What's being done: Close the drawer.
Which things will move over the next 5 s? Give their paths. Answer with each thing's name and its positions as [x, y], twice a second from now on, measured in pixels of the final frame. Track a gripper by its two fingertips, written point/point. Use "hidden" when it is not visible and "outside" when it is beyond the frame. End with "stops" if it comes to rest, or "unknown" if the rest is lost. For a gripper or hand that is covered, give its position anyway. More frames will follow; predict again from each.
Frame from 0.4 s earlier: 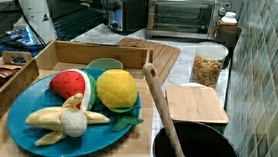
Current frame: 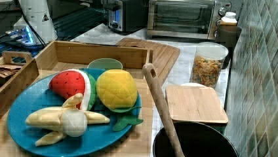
wooden drawer with black handle: [96, 63] [96, 63] [96, 63] [96, 63] [96, 63] [96, 63] [96, 63] [96, 63] [96, 63] [93, 68] [90, 73]
black robot gripper: outside outside outside [121, 20]/[123, 18] [119, 28]/[121, 26] [117, 35]/[119, 33] [111, 42]/[113, 40] [106, 49]/[108, 46] [109, 51]/[111, 49] [104, 56]/[106, 53] [100, 61]/[102, 58]

